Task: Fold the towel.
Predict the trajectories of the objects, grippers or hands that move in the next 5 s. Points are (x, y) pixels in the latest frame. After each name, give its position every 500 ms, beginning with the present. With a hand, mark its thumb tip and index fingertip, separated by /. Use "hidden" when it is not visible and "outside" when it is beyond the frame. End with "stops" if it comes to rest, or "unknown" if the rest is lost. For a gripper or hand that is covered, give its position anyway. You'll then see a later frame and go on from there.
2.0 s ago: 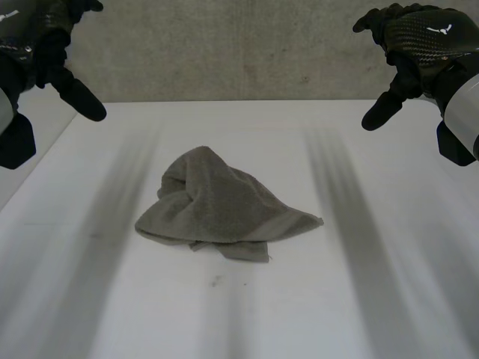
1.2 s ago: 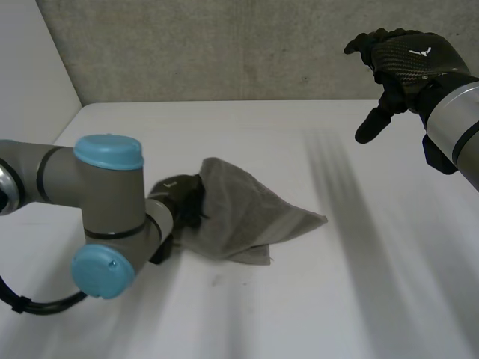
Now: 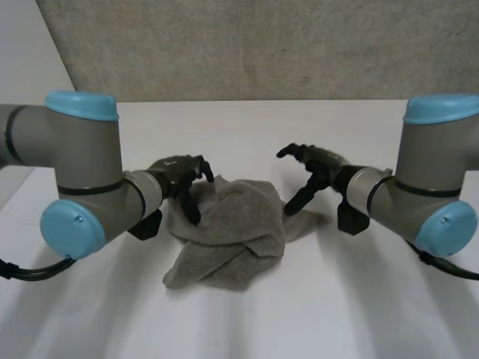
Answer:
gray towel: (233, 233) (241, 207) (292, 123) (298, 191) (312, 191) (288, 170) (273, 249) (278, 152) (268, 204) (261, 220) (254, 221)
left hand: (196, 221)/(211, 179) (174, 189)/(182, 174) (170, 128)/(178, 109) (211, 202)/(221, 162) (239, 203)/(251, 178) (185, 162)/(193, 142) (171, 259)/(182, 246) (144, 84)/(151, 69) (125, 191)/(133, 177) (111, 209)/(121, 196) (92, 187)/(101, 171)
right hand: (288, 211)/(278, 155) (271, 186)/(264, 162) (303, 128)/(289, 100) (319, 207)/(297, 177) (350, 177)/(327, 140) (350, 144)/(332, 103) (343, 269)/(317, 244) (346, 91)/(331, 60) (331, 228)/(311, 208) (358, 244)/(332, 193) (373, 268)/(337, 203)

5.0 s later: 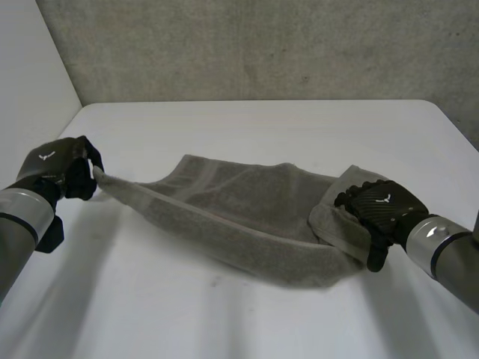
gray towel: (254, 221) (253, 221) (252, 221) (252, 221) (253, 221) (254, 221) (253, 221) (253, 220) (230, 102) (240, 171) (242, 190)
left hand: (92, 187)/(101, 171) (105, 246)/(123, 192) (107, 293)/(133, 236) (112, 291)/(137, 245) (126, 265)/(141, 239) (128, 255)/(142, 234) (130, 266)/(143, 245) (125, 254)/(139, 234) (58, 67)/(66, 53) (99, 198)/(107, 187) (97, 182)/(105, 168)
right hand: (373, 268)/(337, 203) (366, 269)/(333, 205) (362, 272)/(330, 209) (362, 277)/(329, 213) (362, 279)/(328, 216) (364, 274)/(331, 211) (365, 262)/(335, 205) (360, 229)/(341, 196) (403, 56)/(391, 42) (382, 184)/(373, 165) (345, 238)/(331, 171)

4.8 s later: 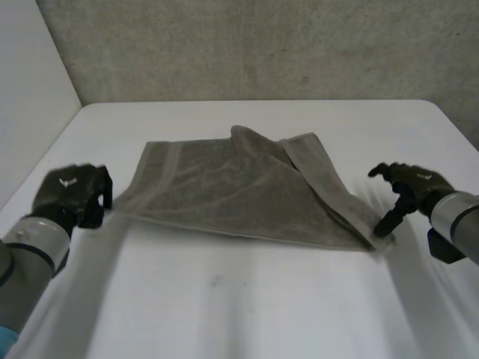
gray towel: (245, 191) (238, 187) (221, 171) (237, 151) (254, 144) (268, 193) (281, 217) (291, 204) (273, 204) (253, 182) (238, 163)
left hand: (100, 218)/(108, 206) (92, 126)/(102, 111) (85, 93)/(96, 79) (50, 69)/(63, 55) (38, 61)/(52, 43) (117, 125)/(127, 81) (196, 186)/(207, 126) (215, 207)/(224, 179) (173, 160)/(181, 144) (156, 176)/(163, 162) (147, 209)/(154, 195)
right hand: (379, 233)/(370, 174) (296, 245)/(272, 167) (283, 238)/(277, 209) (364, 138)/(350, 113) (422, 69)/(403, 47) (389, 120)/(372, 101) (378, 143)/(362, 124) (396, 117)/(379, 97) (375, 135)/(360, 118) (357, 166)/(342, 150) (347, 198)/(334, 181)

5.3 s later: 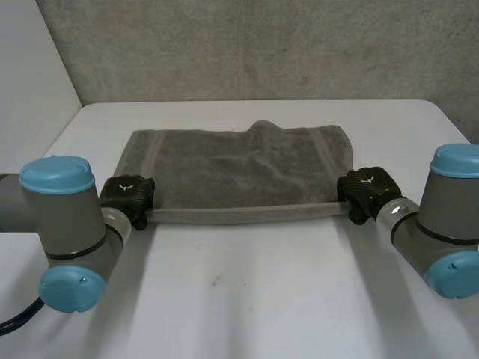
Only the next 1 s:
right hand: (354, 216)/(342, 200) (377, 227)/(369, 211) (366, 235)/(357, 210)

